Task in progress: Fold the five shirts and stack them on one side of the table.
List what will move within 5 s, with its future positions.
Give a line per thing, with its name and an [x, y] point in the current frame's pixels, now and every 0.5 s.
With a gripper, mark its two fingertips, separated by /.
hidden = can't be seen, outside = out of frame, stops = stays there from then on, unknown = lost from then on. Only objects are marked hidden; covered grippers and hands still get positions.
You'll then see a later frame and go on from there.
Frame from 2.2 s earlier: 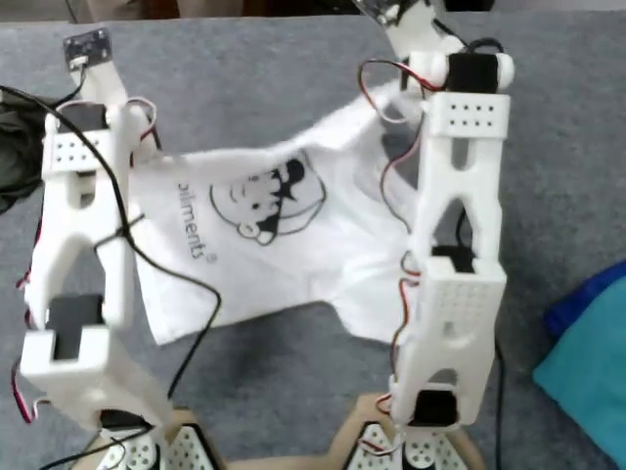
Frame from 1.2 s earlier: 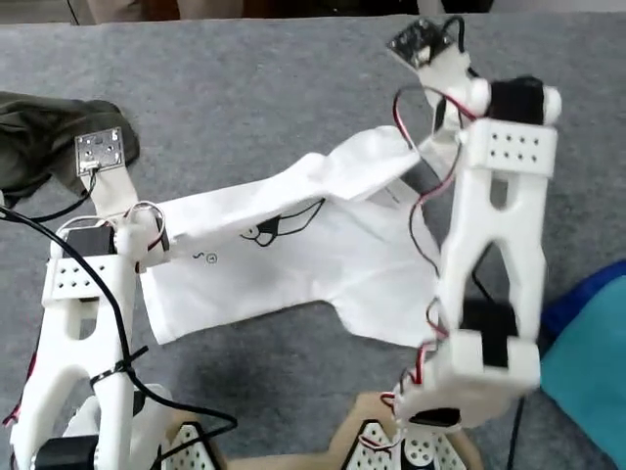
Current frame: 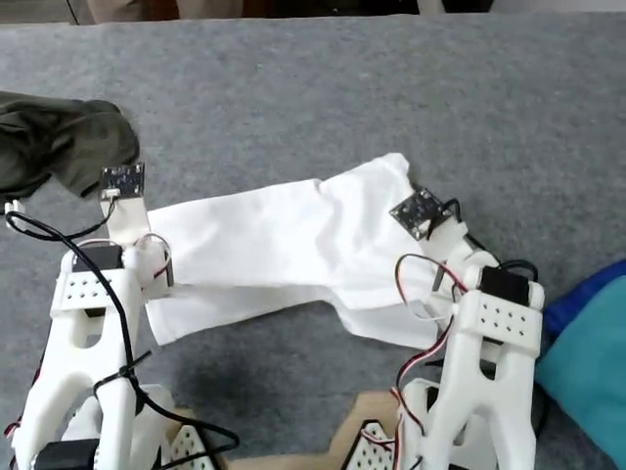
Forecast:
left gripper: [165, 290]/[171, 288] [170, 302]/[176, 301] [175, 315]/[181, 314] [174, 329]/[196, 328] [130, 264]/[153, 256] [149, 236]/[165, 227] [158, 233]/[172, 225] [158, 233]/[171, 226] [151, 233]/[163, 226] stops
right gripper: [439, 311]/[445, 307] [440, 312]/[445, 308] [440, 313]/[446, 309] [439, 317]/[457, 304] [450, 271]/[471, 256] [405, 194]/[423, 183] [394, 177]/[409, 168] [396, 175]/[408, 169] [403, 167]/[412, 162] [394, 159]/[403, 154] [375, 181]/[384, 177]

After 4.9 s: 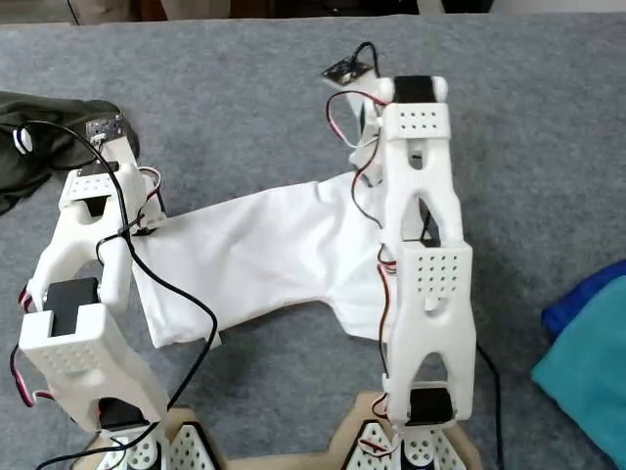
white printed T-shirt: [304, 258] [303, 257] [299, 256] [294, 255] [291, 255] [286, 254] [286, 254] [285, 254] [285, 254] [282, 255] [279, 255]
left gripper: [151, 233]/[163, 226] [151, 233]/[163, 226] [144, 234]/[157, 227] [137, 235]/[150, 228] [133, 236]/[146, 229] [124, 232]/[137, 225] [128, 221]/[144, 211] [136, 264]/[151, 256] [144, 306]/[158, 300] [140, 321]/[154, 315] [138, 276]/[152, 272]
right gripper: [374, 179]/[382, 175] [380, 187]/[389, 183] [383, 177]/[392, 173] [384, 168]/[393, 164] [383, 176]/[392, 172] [375, 160]/[383, 156] [424, 136]/[433, 131] [411, 179]/[419, 175] [397, 223]/[406, 219] [392, 236]/[401, 232] [396, 246]/[405, 242]

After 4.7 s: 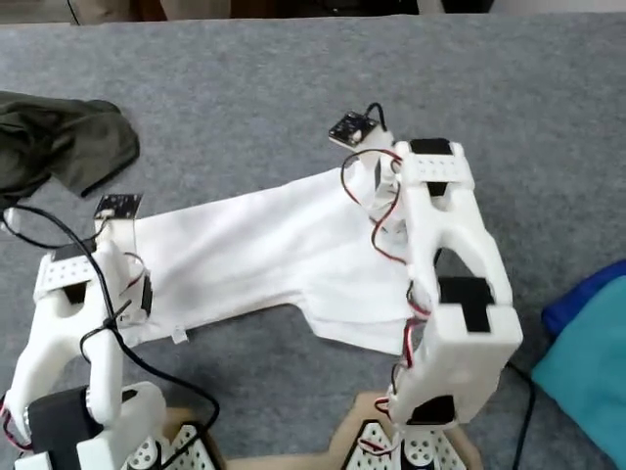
left gripper: [136, 319]/[150, 313] [140, 248]/[154, 244] [135, 243]/[149, 238] [131, 238]/[144, 231] [127, 234]/[140, 226] stops
right gripper: [393, 233]/[402, 229] [398, 255]/[407, 251] [381, 279]/[390, 273] [365, 303]/[373, 296] [351, 323]/[359, 315] [352, 326]/[360, 318] [353, 329]/[361, 321] [355, 334]/[363, 326] [351, 332]/[359, 323] [364, 301]/[373, 291] [368, 252]/[377, 244]

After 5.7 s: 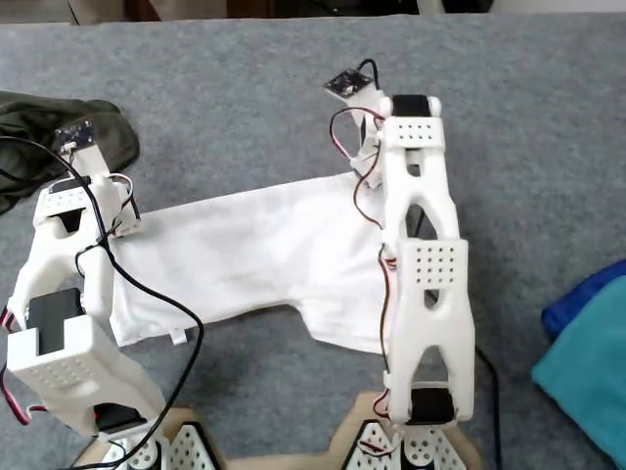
left gripper: [127, 234]/[140, 226] [125, 233]/[137, 225] [130, 267]/[142, 260] [136, 309]/[148, 305] [138, 333]/[150, 329] [126, 332]/[138, 328] [112, 306]/[124, 301] [132, 277]/[144, 271] [148, 259]/[160, 253] [145, 251]/[157, 245] [144, 250]/[155, 244]
right gripper: [374, 183]/[382, 178] [376, 165]/[385, 160] [379, 182]/[388, 177] [383, 207]/[392, 202] [389, 219]/[397, 214] [386, 213]/[395, 208] [388, 248]/[397, 243] [373, 308]/[382, 295] [352, 349]/[362, 329] [346, 362]/[355, 342] [345, 358]/[352, 343]

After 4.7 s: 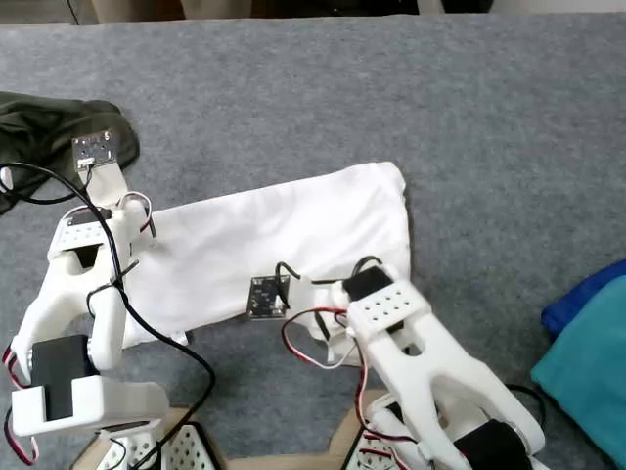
white printed T-shirt: [273, 262] [273, 261] [272, 260] [265, 252] [251, 246] stops
left gripper: [144, 250]/[155, 244] [144, 250]/[155, 244] [144, 250]/[155, 244] [144, 250]/[155, 244] [144, 250]/[155, 244] [144, 250]/[155, 244] [165, 250]/[177, 245] [220, 252]/[231, 248] [274, 253]/[285, 252] [314, 249]/[326, 249] [301, 251]/[313, 251]
right gripper: [345, 362]/[354, 344] [345, 354]/[350, 343] [348, 339]/[351, 333] [344, 281]/[348, 275] [330, 231]/[334, 225] [325, 218]/[332, 208] [334, 213]/[346, 198] [363, 213]/[375, 201] [392, 214]/[404, 205] [415, 216]/[426, 209] [399, 247]/[411, 239]

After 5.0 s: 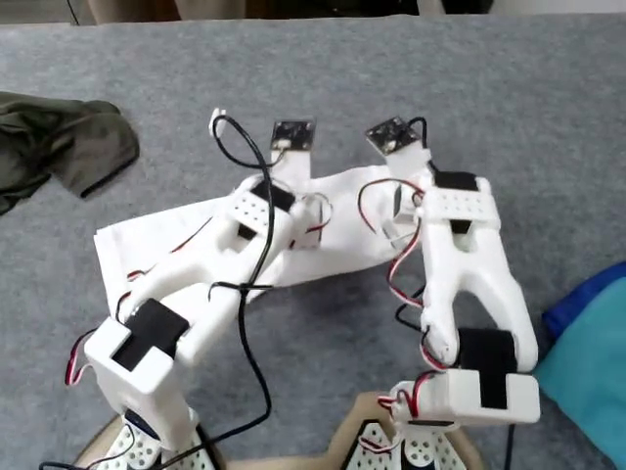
white printed T-shirt: [249, 247] [249, 248] [249, 249] [249, 249] [249, 249] [249, 249] [249, 249] [249, 249] [249, 249] [255, 247] [267, 242]
left gripper: [301, 251]/[313, 251] [296, 259]/[308, 259] [295, 262]/[307, 263] [242, 244]/[254, 243] [117, 258]/[136, 244] [101, 283]/[126, 270] [104, 299]/[134, 286] [103, 296]/[136, 282] [107, 295]/[139, 284] [125, 283]/[151, 275] [165, 251]/[183, 246]
right gripper: [399, 247]/[411, 239] [395, 253]/[407, 245] [410, 258]/[422, 251] [418, 244]/[430, 237] [423, 229]/[434, 221] [422, 225]/[434, 217] [421, 221]/[433, 213] [421, 220]/[432, 212] [421, 219]/[432, 211] [436, 217]/[447, 211] [473, 212]/[485, 208]

